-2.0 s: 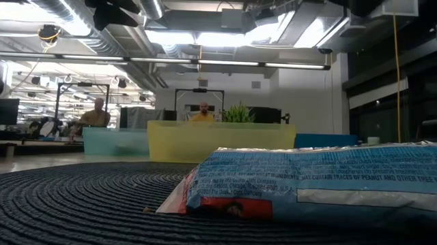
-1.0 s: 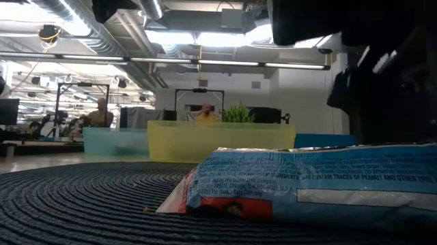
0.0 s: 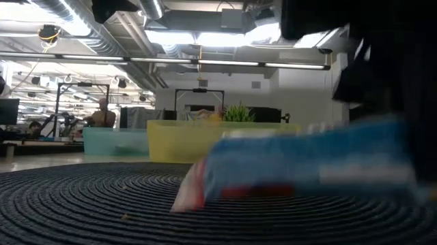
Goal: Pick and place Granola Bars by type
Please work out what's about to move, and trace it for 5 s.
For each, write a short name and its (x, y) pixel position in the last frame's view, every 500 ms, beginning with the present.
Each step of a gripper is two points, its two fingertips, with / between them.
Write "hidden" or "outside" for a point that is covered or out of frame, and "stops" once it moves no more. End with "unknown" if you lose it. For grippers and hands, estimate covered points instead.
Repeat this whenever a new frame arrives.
blue wrapped granola bar: (321, 165) (311, 22) (263, 19) (242, 40) (232, 46) (224, 33) (221, 23) (219, 18) (218, 15) (211, 11) (196, 7)
robot's left gripper: (138, 8)/outside (138, 7)/outside outside (161, 4)/outside (188, 19)/(189, 1) (202, 27)/(206, 8) (210, 29)/(215, 10) (213, 21)/(217, 2) (215, 11)/(216, 8) (215, 9)/(215, 8) outside
robot's right gripper: (420, 201)/(410, 200) (344, 36)/(343, 41) (279, 25)/(281, 29) (261, 46)/(262, 49) (250, 58)/(250, 60) (243, 43)/(243, 44) (238, 29)/(238, 31) (238, 29)/(238, 31) (237, 29)/(237, 30) (241, 8)/(238, 19) (283, 15)/(283, 20)

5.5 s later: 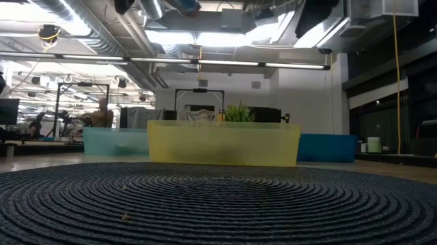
blue wrapped granola bar: (182, 3) (163, 20) (142, 42) (137, 69) (132, 97) (128, 124) (132, 135) (134, 139) (134, 145) stops
robot's left gripper: outside (143, 20)/(143, 20) (137, 33)/(138, 32) (120, 68)/(121, 68) (121, 99)/(122, 99) (127, 120)/(128, 120) (135, 132)/(135, 133) (136, 135)/(137, 136) (132, 134)/(134, 135) (143, 123)/(147, 123) (186, 81)/(189, 75)
robot's right gripper: (296, 33)/(297, 37) (291, 33)/(292, 38) (287, 28)/(288, 33) (290, 31)/(290, 35) (294, 34)/(295, 38) (296, 35)/(297, 40) (296, 35)/(297, 40) (296, 35)/(297, 40) (299, 37)/(300, 42) stops

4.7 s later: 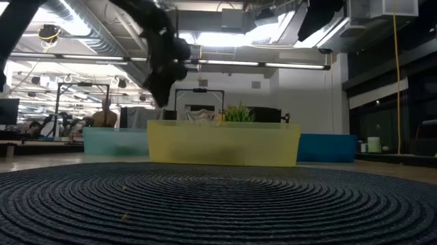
robot's left gripper: (159, 109)/(163, 107) (208, 52)/(210, 43) outside outside outside (121, 54)/(119, 46) (118, 58)/(114, 51) (111, 55)/(110, 54) stops
robot's right gripper: (299, 37)/(300, 42) (299, 37)/(300, 42) (312, 24)/(311, 30) (335, 15)/(334, 22) (330, 12)/(329, 17) (330, 12)/(329, 17) (332, 14)/(331, 19) (328, 7)/(326, 13) outside outside (361, 12)/(361, 12)

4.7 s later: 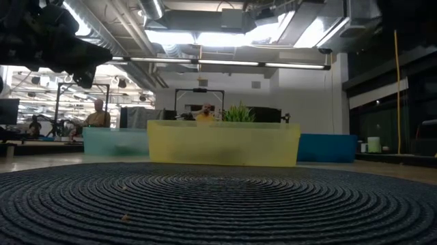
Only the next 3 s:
robot's right gripper: outside (359, 28)/(358, 28) (355, 59)/(355, 60) stops

